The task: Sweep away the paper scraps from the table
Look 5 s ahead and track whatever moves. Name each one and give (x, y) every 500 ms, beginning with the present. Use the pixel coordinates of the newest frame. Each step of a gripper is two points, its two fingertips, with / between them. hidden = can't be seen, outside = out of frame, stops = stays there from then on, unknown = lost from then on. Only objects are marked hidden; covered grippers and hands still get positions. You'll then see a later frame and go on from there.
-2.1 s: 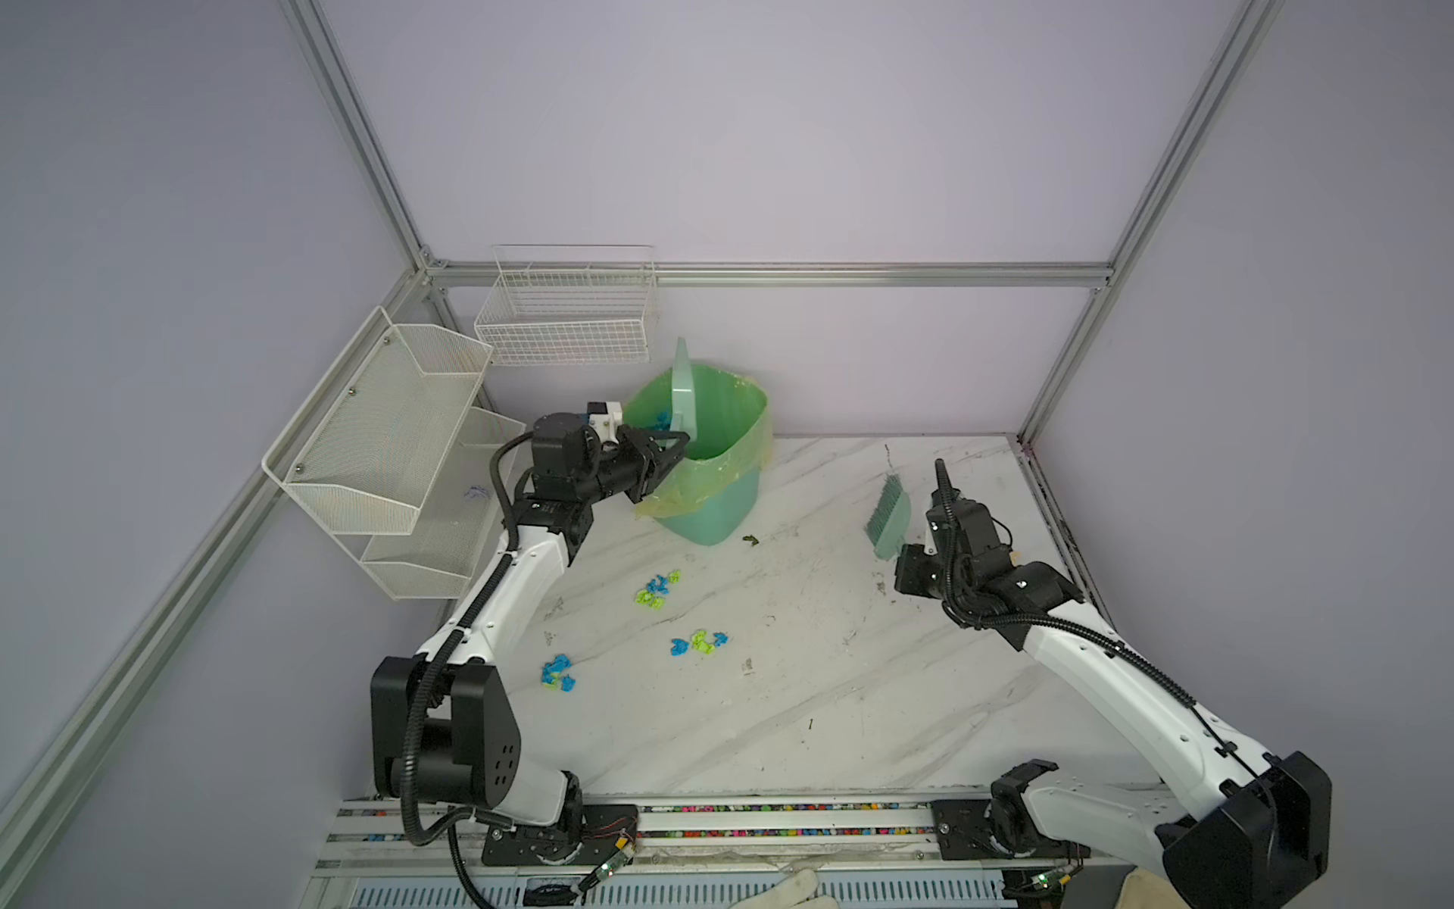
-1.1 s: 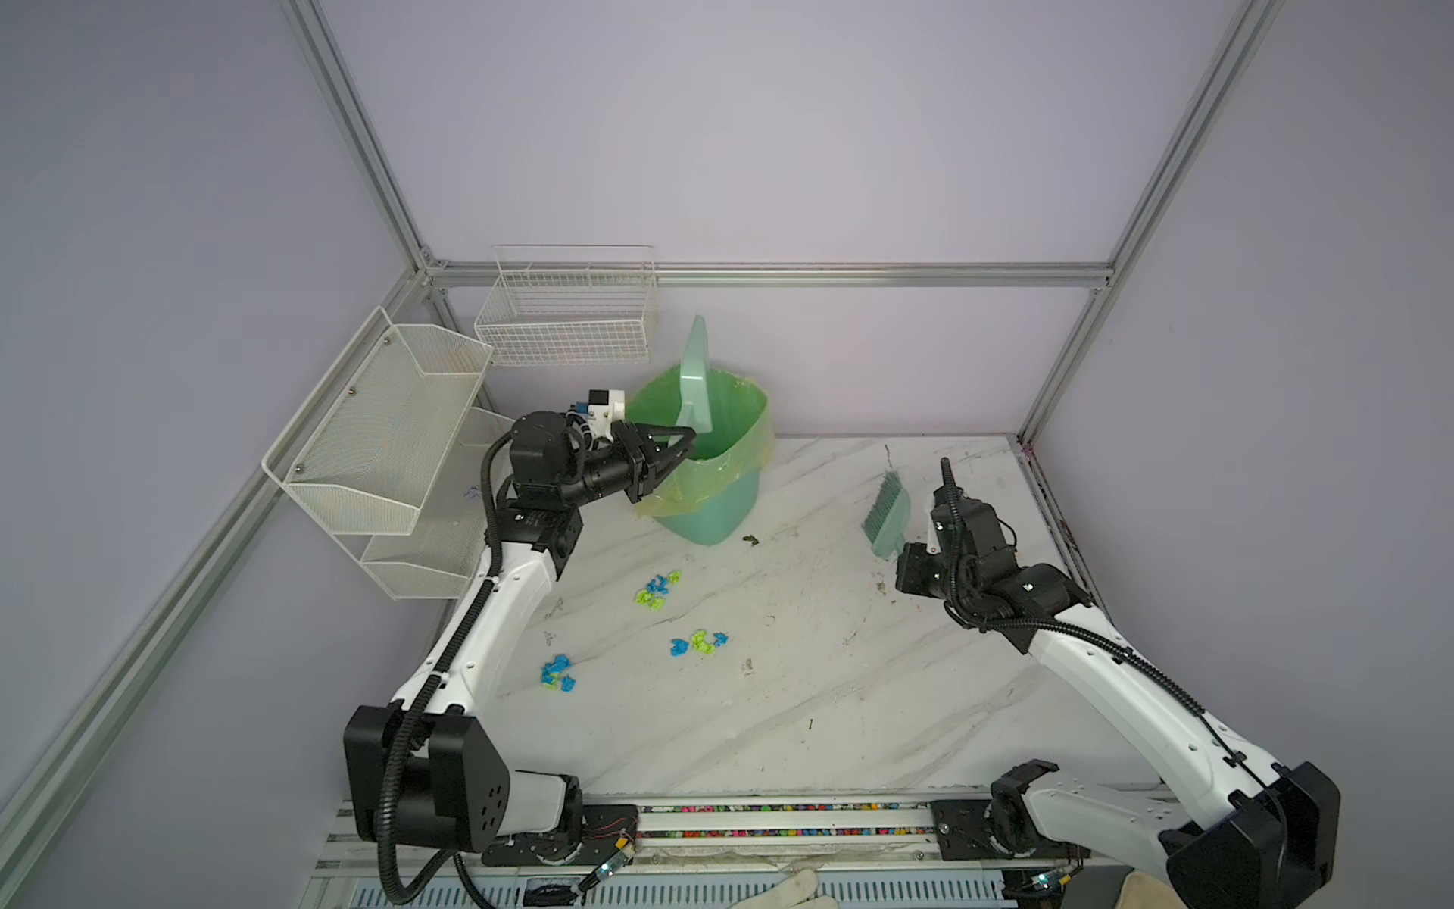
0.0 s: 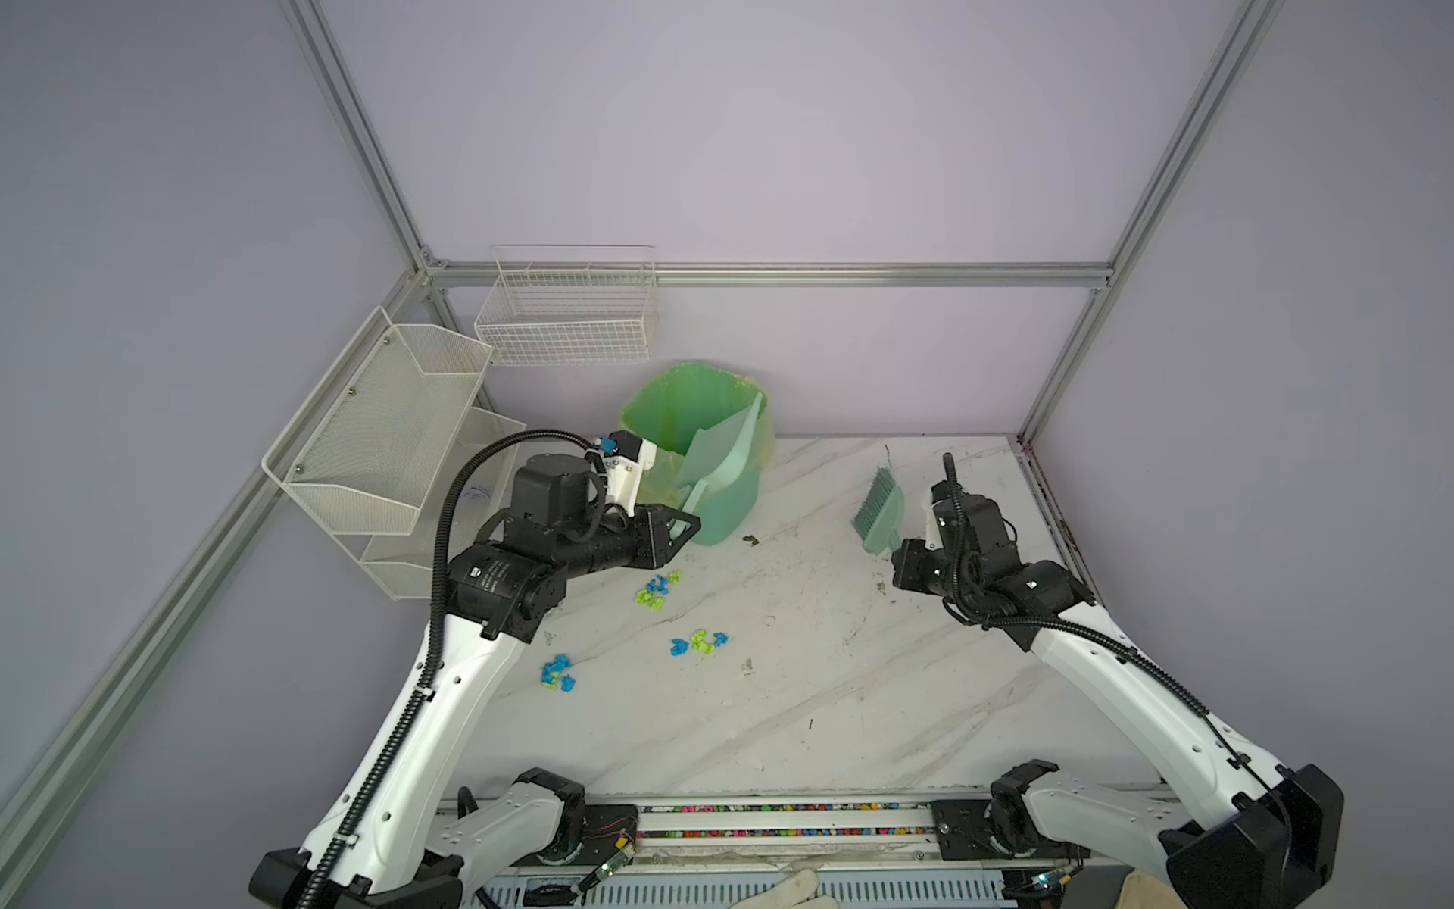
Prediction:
green dustpan: (718, 457) (721, 495) (699, 530) (668, 559) (657, 559) (649, 560) (649, 562) (653, 564) (669, 567) (683, 573) (698, 583)
green hand brush: (879, 516) (873, 513) (860, 512) (823, 535) (747, 594) (687, 635) (697, 635) (740, 621) (751, 609) (732, 624) (729, 632)
blue and green paper scraps: (700, 643) (700, 643) (700, 643) (700, 643) hidden hidden hidden hidden (748, 639) stops
robot's left gripper: (688, 524)/(698, 524) (687, 562)/(698, 563) (664, 596)/(675, 598) (644, 617)/(656, 617) (635, 616)/(647, 615) (630, 619)/(643, 618) (630, 622)/(642, 621) (634, 624)/(647, 623) (648, 625)/(661, 624) (657, 626)/(669, 626) (670, 635)/(683, 636)
robot's right gripper: (894, 557)/(900, 558) (888, 555)/(893, 557) (879, 555)/(884, 556) (850, 574)/(854, 575) (787, 613)/(792, 614) (714, 675)/(719, 675) (707, 673)/(712, 672) (766, 657)/(772, 657) (782, 647)/(787, 648) (751, 651)/(756, 652) (755, 662)/(760, 662)

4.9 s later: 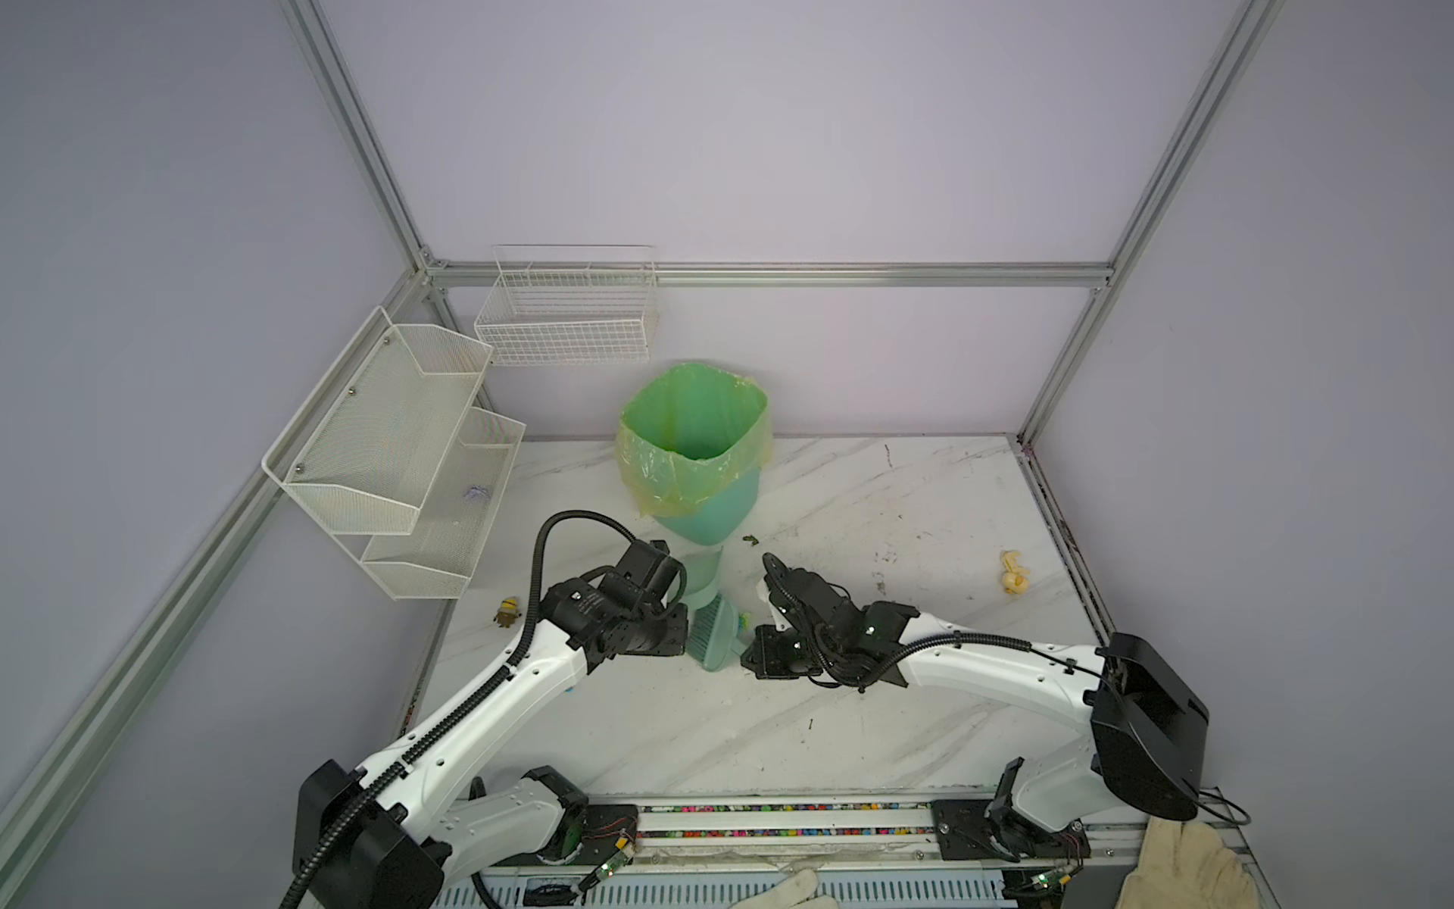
green dustpan: (693, 579) (716, 598) (716, 600) (743, 645) (767, 681) (770, 691) (773, 691) (781, 687) (778, 668) (768, 645) (763, 634)
green hand brush: (718, 634) (772, 625) (802, 548) (799, 529) (799, 518) (797, 518) (788, 518) (781, 519) (773, 537) (764, 571) (758, 596)
robot's left gripper: (666, 633)/(678, 633) (684, 646)/(696, 648) (685, 646)/(698, 649) (703, 681)/(715, 685) (730, 745)/(743, 751) (735, 752)/(749, 759) (741, 757)/(754, 764) (737, 761)/(750, 767) (727, 745)/(740, 750) (723, 722)/(735, 727) (720, 710)/(731, 715)
robot's right gripper: (744, 661)/(749, 661) (799, 659)/(804, 660) (823, 587)/(829, 588) (816, 556)/(822, 556) (815, 552)/(821, 551) (815, 553)/(821, 553) (806, 550)/(811, 549) (802, 550)/(808, 549) (798, 564)/(803, 562) (790, 600)/(795, 597) (788, 637)/(793, 635)

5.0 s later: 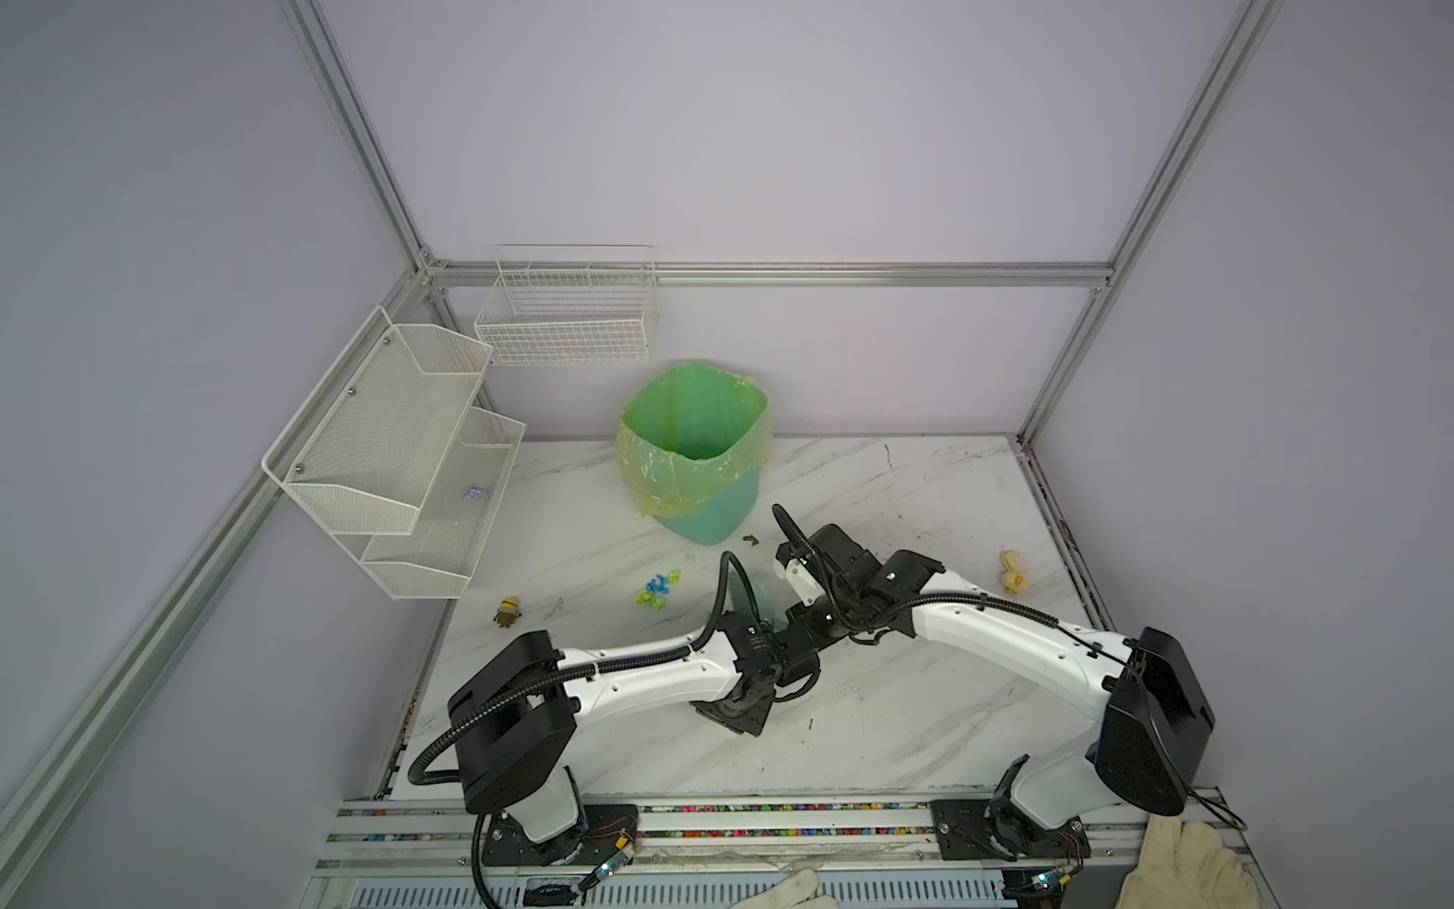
green dustpan: (763, 634) (763, 632) (761, 627) (754, 623) (761, 600) (774, 564) (779, 515) (779, 475) (769, 444) (730, 413) (705, 393)
green hand brush: (757, 598) (778, 568) (807, 529) (836, 518) (841, 509) (844, 505) (845, 503) (845, 502) (840, 502) stops
blue and green paper scraps: hidden hidden hidden hidden hidden (784, 548) (778, 510) (772, 475) hidden hidden (688, 411)
robot's left gripper: (720, 710)/(731, 715) (720, 700)/(732, 706) (726, 692)/(737, 697) (728, 687)/(740, 691) (735, 665)/(747, 670) (747, 630)/(759, 635) (760, 583)/(773, 588) (757, 542)/(770, 546) (751, 508)/(765, 511) (720, 476)/(733, 476) (698, 456)/(706, 450)
robot's right gripper: (788, 638)/(793, 635) (806, 604)/(811, 602) (826, 567)/(832, 566) (850, 555)/(856, 556) (855, 548)/(860, 548) (857, 543)/(863, 544) (858, 543)/(864, 543) (857, 542)/(862, 543) stops

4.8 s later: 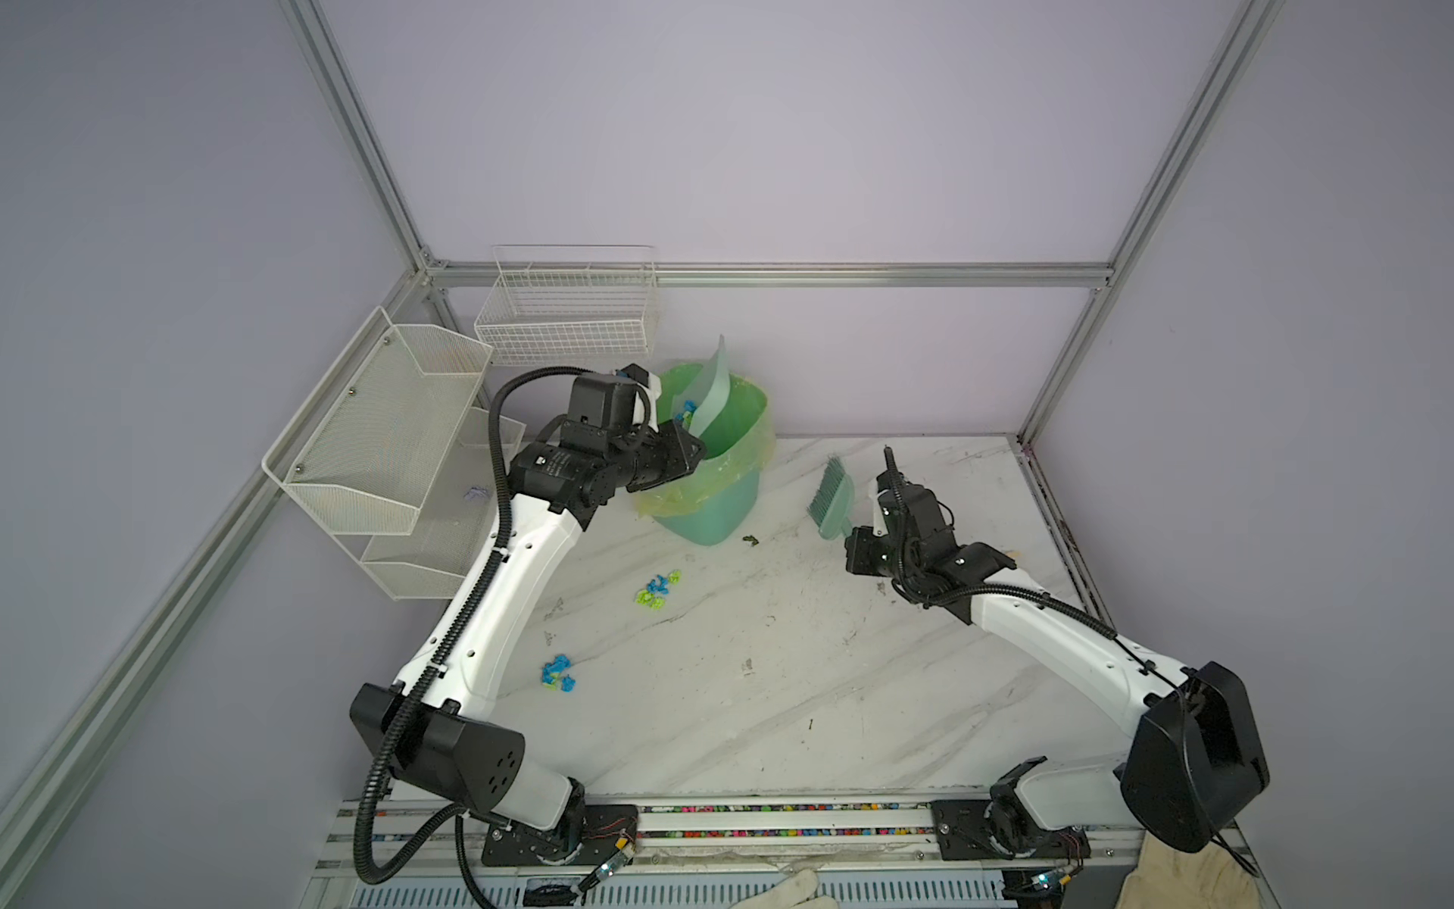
green dustpan: (704, 393) (706, 393) (710, 380) (706, 389) (691, 418) (649, 482) (617, 529) (601, 545) (593, 548) stops
green hand brush: (832, 502) (832, 502) (832, 500) (829, 500) (822, 502) (814, 518) (806, 534) (784, 549) (736, 566) (679, 574) (643, 584)
robot's left gripper: (695, 453)/(705, 449) (703, 448)/(705, 441) (704, 437)/(706, 429) (695, 456)/(698, 450) (675, 489)/(681, 484) (637, 544)/(646, 541) (611, 592)/(622, 588) (598, 606)/(609, 601) (587, 607)/(599, 603) stops
robot's right gripper: (847, 542)/(853, 543) (847, 543)/(852, 543) (848, 541)/(853, 542) (845, 542)/(850, 543) (841, 544)/(846, 545) (834, 551)/(839, 552) (825, 567)/(830, 568) (810, 579)/(815, 581) (760, 604)/(765, 606) (710, 600)/(714, 602) (664, 617)/(669, 618)

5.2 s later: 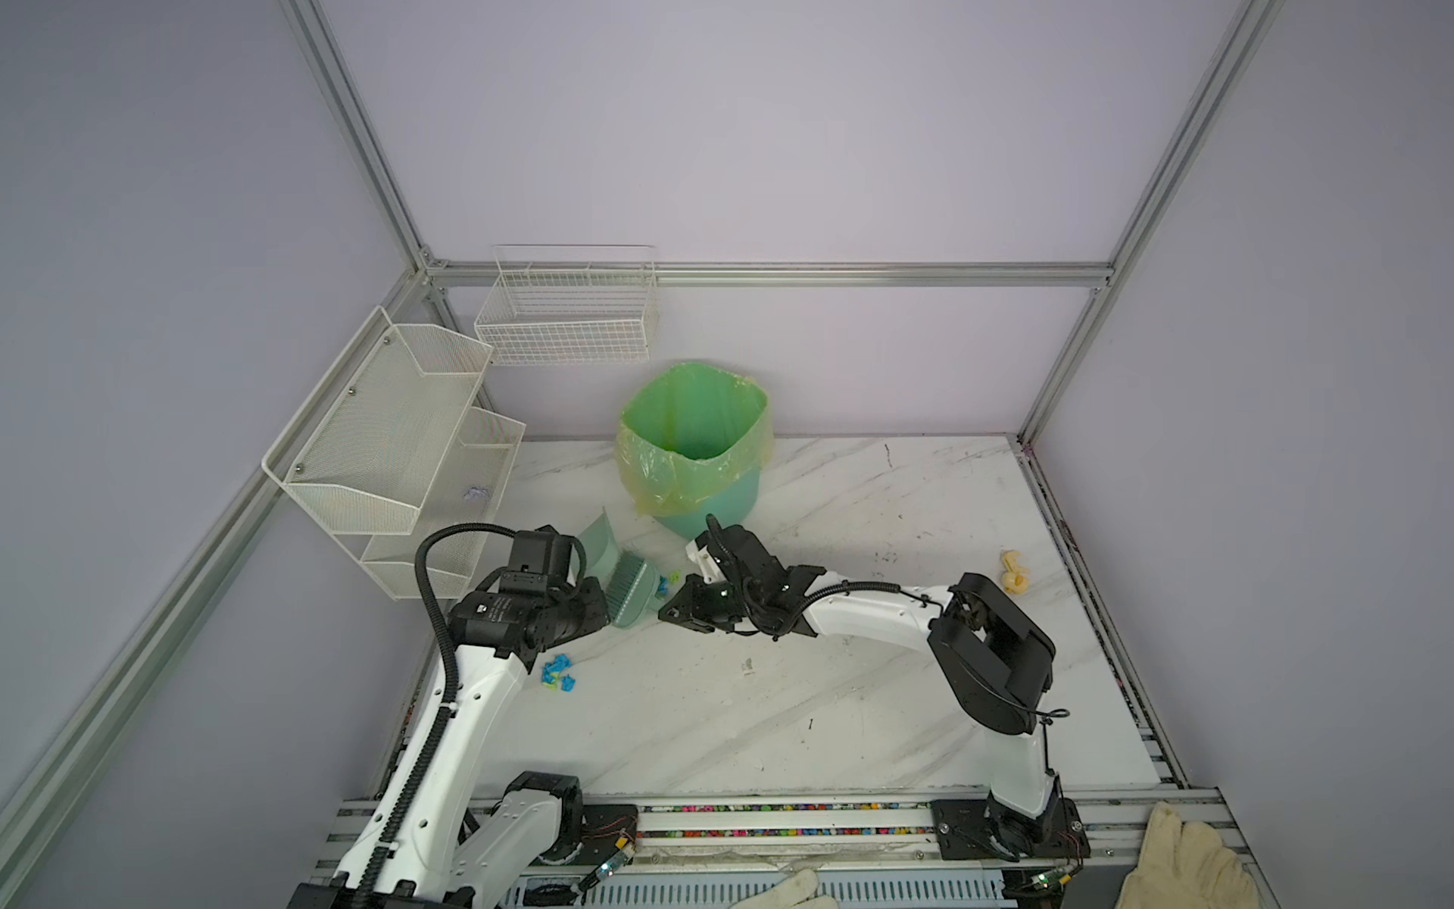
green dustpan: (591, 552) (604, 557) (648, 570) (691, 584) (720, 595) (724, 620) (723, 634) stops
green hand brush: (636, 591) (682, 584) (726, 560) (770, 537) (807, 504) (776, 512) (765, 524) (757, 541) (752, 556) (744, 574) (743, 593)
blue and green paper scraps: (661, 586) hidden hidden (752, 589) (752, 589) (752, 589) (752, 589) (752, 589) (752, 590) (752, 593) hidden
robot's left gripper: (585, 612)/(597, 608) (598, 615)/(610, 611) (650, 633)/(661, 631) (676, 646)/(688, 646) (694, 659)/(706, 660) (699, 686)/(711, 689) (701, 699)/(713, 703) stops
robot's right gripper: (660, 616)/(664, 618) (712, 608)/(716, 610) (784, 621)/(788, 624) (795, 567)/(799, 570) (823, 537)/(828, 538) (800, 546)/(805, 544) (800, 553)/(805, 550) (783, 567)/(788, 563) (778, 571)/(782, 567) (768, 586)/(772, 581) (768, 628)/(772, 623)

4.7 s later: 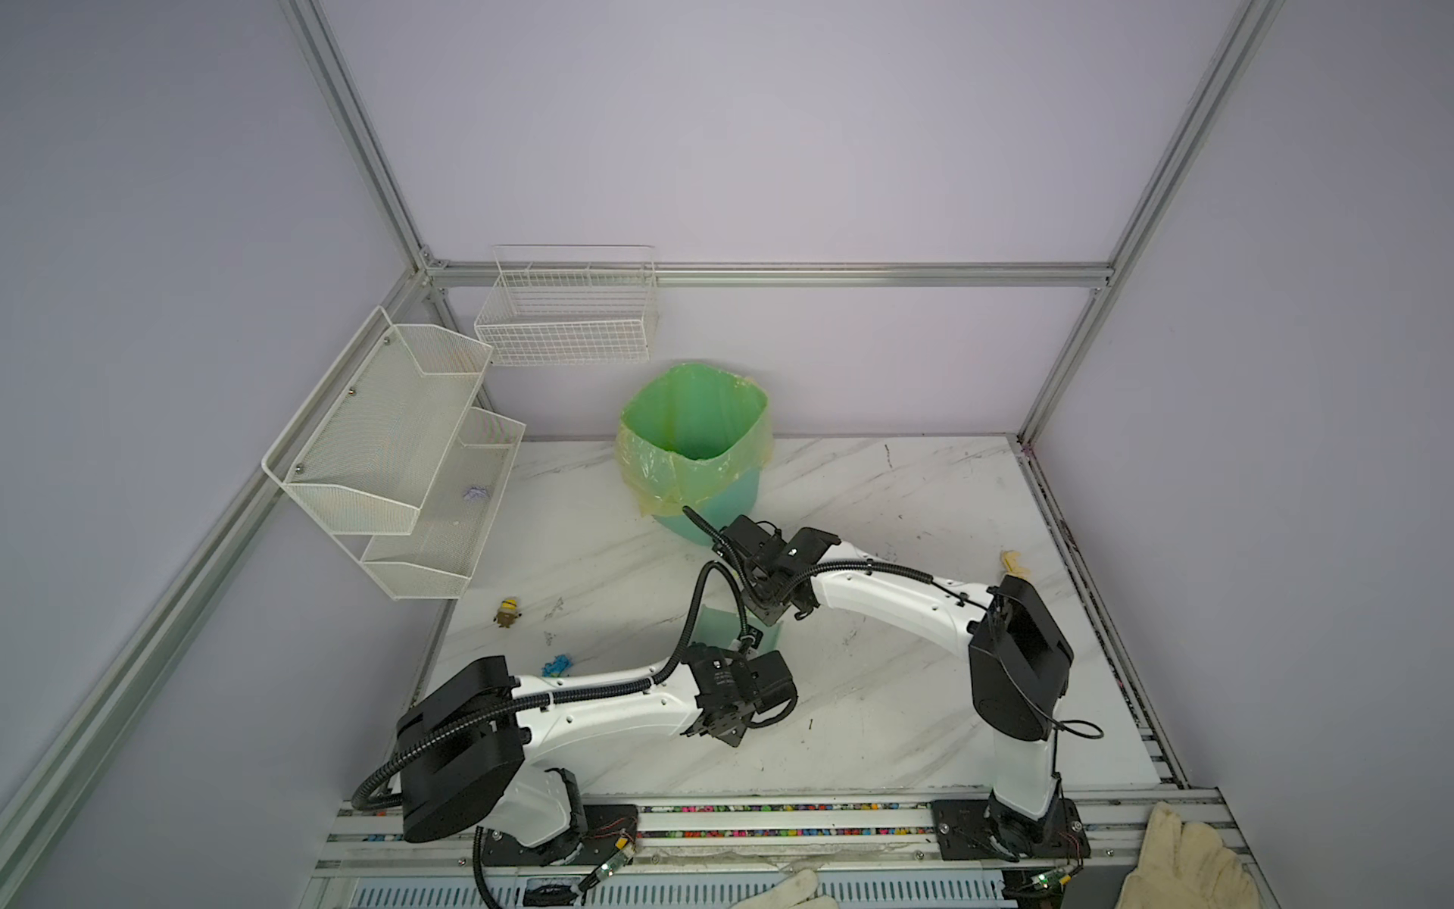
green dustpan: (734, 634) (732, 634) (728, 632) (718, 627) (735, 607) (752, 585) (770, 564) (789, 523) (795, 491) (791, 455) (744, 400)
green hand brush: (741, 584) (745, 599) (763, 593) (811, 545) (815, 535) (819, 524) (822, 514) (827, 505) stops
blue and green paper scraps: hidden hidden (720, 633) (697, 629) (711, 611) (726, 591) (741, 570) (753, 529) hidden hidden hidden
robot's left gripper: (708, 702)/(718, 708) (707, 701)/(718, 707) (699, 697)/(710, 703) (695, 690)/(706, 695) (700, 678)/(711, 683) (716, 661)/(727, 666) (742, 630)/(754, 635) (757, 586)/(769, 591) (766, 558)/(778, 563) (764, 508)/(777, 512) (720, 460)/(732, 461)
robot's right gripper: (767, 595)/(771, 591) (770, 652)/(774, 648) (796, 619)/(801, 616) (824, 587)/(829, 586) (841, 563)/(847, 563) (839, 566)/(844, 567) (836, 560)/(842, 560) stops

